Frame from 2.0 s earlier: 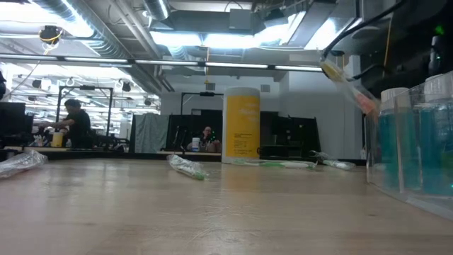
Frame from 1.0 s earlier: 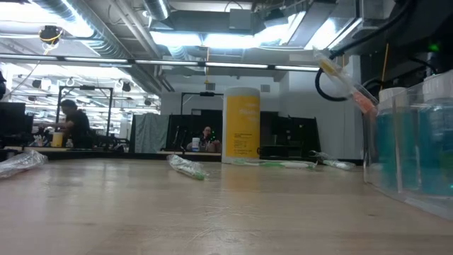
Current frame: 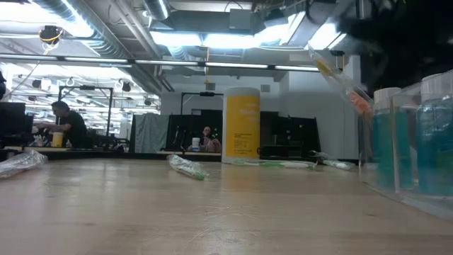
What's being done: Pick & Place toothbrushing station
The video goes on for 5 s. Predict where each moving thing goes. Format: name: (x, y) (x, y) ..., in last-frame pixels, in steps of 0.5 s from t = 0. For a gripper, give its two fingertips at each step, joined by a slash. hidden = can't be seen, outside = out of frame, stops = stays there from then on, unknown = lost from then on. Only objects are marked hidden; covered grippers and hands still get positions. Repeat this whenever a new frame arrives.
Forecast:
orange and white toothbrush: (369, 98) (356, 38) (359, 30) (370, 59) (378, 88) (380, 106) (380, 113) stops
left gripper: outside outside outside outside outside outside outside outside (48, 96)/(63, 94) (48, 125)/(61, 123) (48, 153)/(58, 152)
right gripper: (365, 96)/(369, 98) (351, 37)/(354, 39) (353, 26)/(356, 29) (363, 54)/(366, 57) (370, 73)/(378, 77) (369, 76)/(382, 80) (377, 70)/(390, 75) (402, 59)/(415, 63) (427, 47)/(439, 51) (422, 30)/(431, 32) (416, 14)/(423, 13)

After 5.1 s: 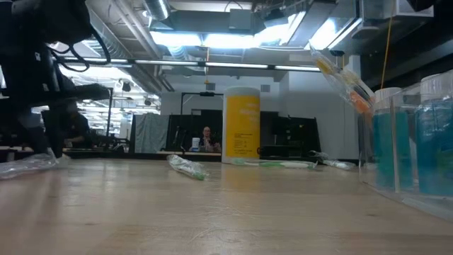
wrapped orange toothbrush: (27, 165) (119, 103) (212, 41) (257, 31) (303, 20) (338, 14) (355, 12) (368, 11) (362, 12) stops
left gripper: (48, 159)/(58, 158) (132, 87)/(136, 89) (216, 16)/(214, 21) outside outside outside outside outside outside outside outside

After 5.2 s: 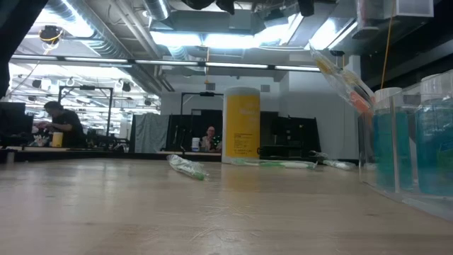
orange and white toothbrush: (380, 113) (380, 113) (380, 113) (380, 113) (380, 113) (380, 113) (380, 113) (382, 114) (374, 118) (370, 119) (370, 119)
wrapped orange toothbrush: (361, 11) (357, 13) (368, 17) (391, 30) (396, 40) (398, 43) (387, 41) (392, 54) (397, 86) (393, 89) (390, 92)
right gripper: outside outside outside outside outside outside outside outside (360, 13)/(365, 17) (365, 14)/(374, 17) (349, 19)/(361, 22)

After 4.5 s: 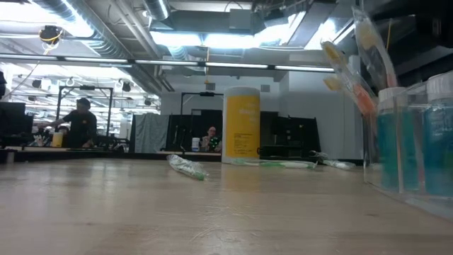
wrapped green toothbrush: (333, 162) (333, 162) (333, 162) (333, 162) (333, 162) (333, 162) (333, 162) (333, 163) (333, 163) (333, 164) (324, 151)
right gripper: (365, 14)/(374, 17) (349, 19)/(361, 22) (340, 58)/(353, 63) (335, 113)/(349, 118) (332, 138)/(344, 141) (328, 157)/(339, 158) (328, 159)/(336, 160) (329, 160)/(333, 160) (327, 162)/(330, 163) (324, 165)/(327, 166) (315, 146)/(318, 147)

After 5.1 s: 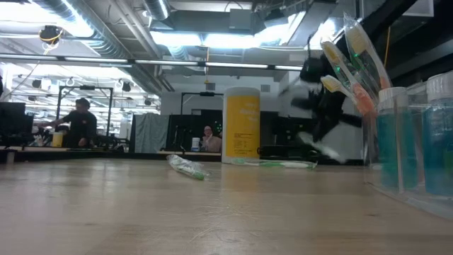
wrapped orange toothbrush: (389, 92) (389, 92) (389, 92) (389, 92) (389, 92) (389, 92) (389, 92) (389, 92) (388, 93) (386, 96) (378, 104)
wrapped green toothbrush: (321, 147) (346, 71) hidden hidden hidden hidden (445, 16) (433, 21) (393, 74) stops
right gripper: (313, 142)/(316, 142) (335, 54)/(340, 56) outside outside outside outside outside outside outside (360, 34)/(369, 38) (291, 25)/(303, 32)

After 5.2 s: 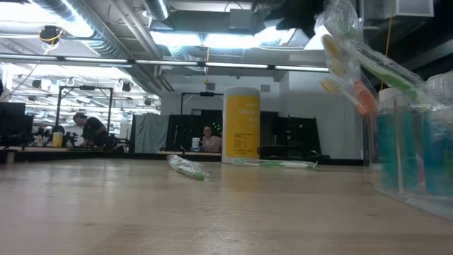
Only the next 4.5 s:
wrapped green toothbrush: (275, 164) (275, 164) (275, 164) (272, 164) (269, 164) (253, 164) (238, 164) stops
right gripper: (263, 21)/(276, 29) (271, 116)/(276, 118) (261, 150)/(268, 152) (255, 158)/(262, 159) (251, 162)/(256, 163) (247, 111)/(252, 112) (243, 62)/(247, 64) (232, 97)/(240, 101) (219, 139)/(229, 144) (211, 154)/(219, 157)

